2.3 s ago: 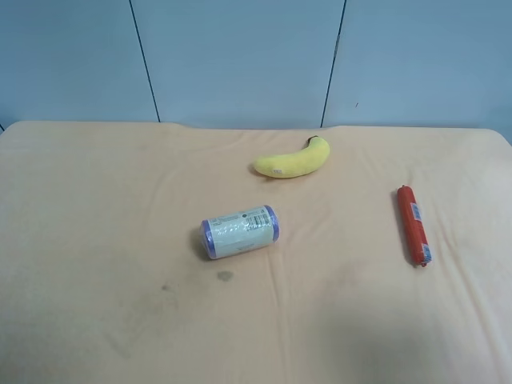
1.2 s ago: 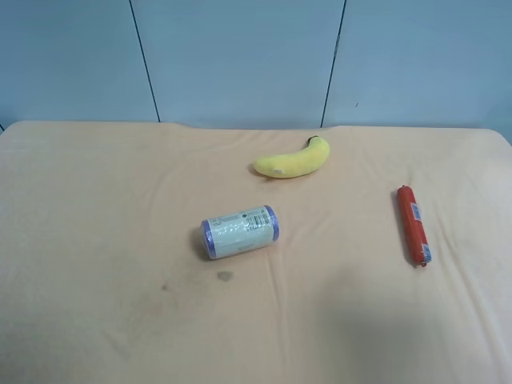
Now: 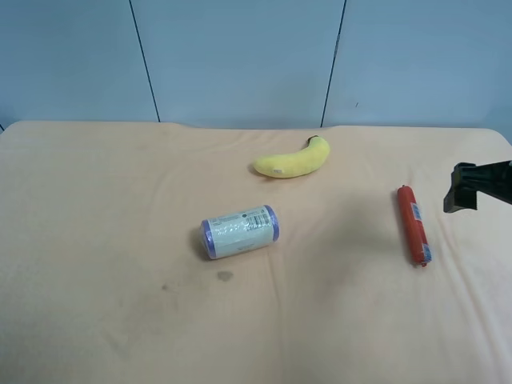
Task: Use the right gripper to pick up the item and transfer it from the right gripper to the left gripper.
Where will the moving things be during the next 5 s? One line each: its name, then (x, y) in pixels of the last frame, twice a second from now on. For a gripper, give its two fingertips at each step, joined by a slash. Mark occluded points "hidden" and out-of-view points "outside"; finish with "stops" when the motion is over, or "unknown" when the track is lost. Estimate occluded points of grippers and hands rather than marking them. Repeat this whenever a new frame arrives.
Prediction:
red sausage stick: (414, 226) (414, 226) (414, 226) (414, 226) (414, 226) (412, 226) (409, 226) (405, 226) (394, 202) (380, 173) (366, 145)
right gripper: (448, 210)/(510, 219) (422, 221)/(486, 229) (397, 231)/(461, 239) (384, 235)/(444, 242) (381, 241)/(436, 247) (385, 246)/(430, 251) (391, 251)/(423, 255) (397, 255)/(416, 258) (391, 234)/(406, 234) (381, 207)/(396, 203) (372, 180)/(386, 173)

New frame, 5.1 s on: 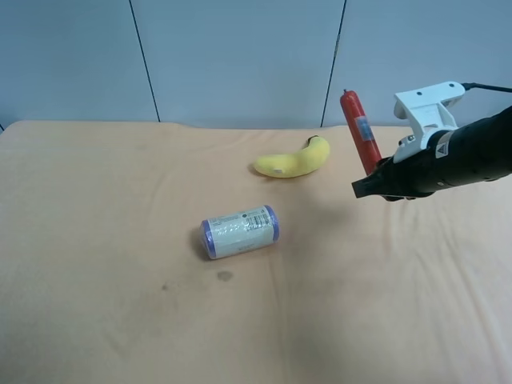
red sausage stick: (362, 138) (326, 105) (289, 72) (274, 59) stops
left gripper: outside outside outside outside outside outside outside outside outside (75, 52)/(27, 82) (111, 27)/(59, 48)
right gripper: (370, 174)/(384, 166) (340, 148)/(354, 138) (310, 123)/(325, 111) (298, 113)/(313, 100) stops

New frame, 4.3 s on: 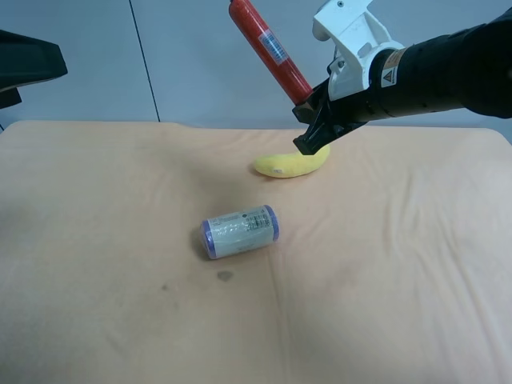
left gripper: (64, 62)/(18, 96) (93, 34)/(42, 57) (156, 22)/(108, 44) (228, 14)/(185, 37) (248, 10)/(200, 35) (256, 6)/(200, 35) (264, 2)/(199, 34) (274, 4)/(208, 36) (286, 7)/(220, 38) (282, 11)/(231, 34) (265, 15)/(242, 27)

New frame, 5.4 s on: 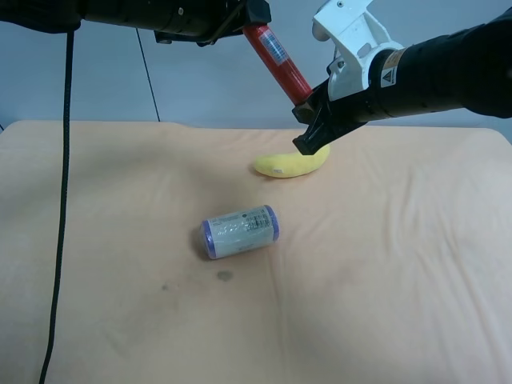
red sausage stick: (274, 59) (274, 59) (273, 62) (269, 73) stops
right gripper: (298, 113)/(313, 100) (298, 113)/(313, 100) (292, 113)/(309, 99) (271, 115)/(294, 95) (273, 112)/(297, 90) (320, 102)/(352, 73) (397, 90)/(452, 56) outside outside outside outside

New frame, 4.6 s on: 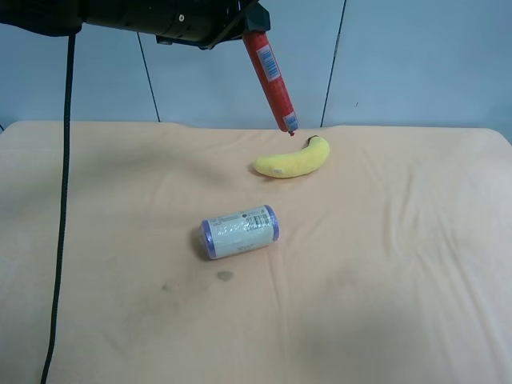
red sausage stick: (270, 74) (269, 75) (253, 90) (237, 104) (201, 132) (161, 172) (135, 197) (141, 197) (143, 199) stops
left gripper: (265, 23)/(242, 31) (264, 24)/(242, 32) (250, 41)/(228, 48) (236, 58)/(215, 64) (201, 90)/(181, 92) (167, 133)/(146, 134) (146, 161)/(125, 161) (154, 162)/(135, 162) (159, 165)/(140, 166) (173, 164)/(130, 167) (177, 164)/(128, 168)

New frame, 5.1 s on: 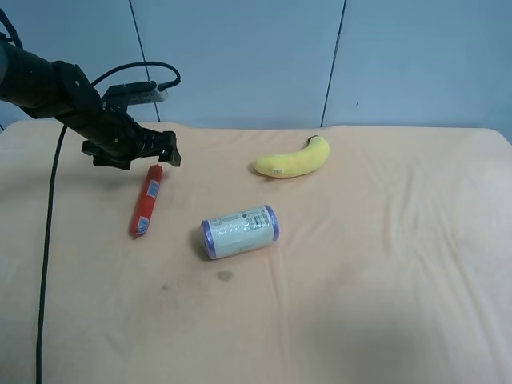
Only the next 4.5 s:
left gripper: (178, 164)/(128, 168) (148, 163)/(90, 166) (118, 162)/(52, 163) (72, 204)/(21, 206) (23, 264)/(0, 268) outside outside outside outside outside

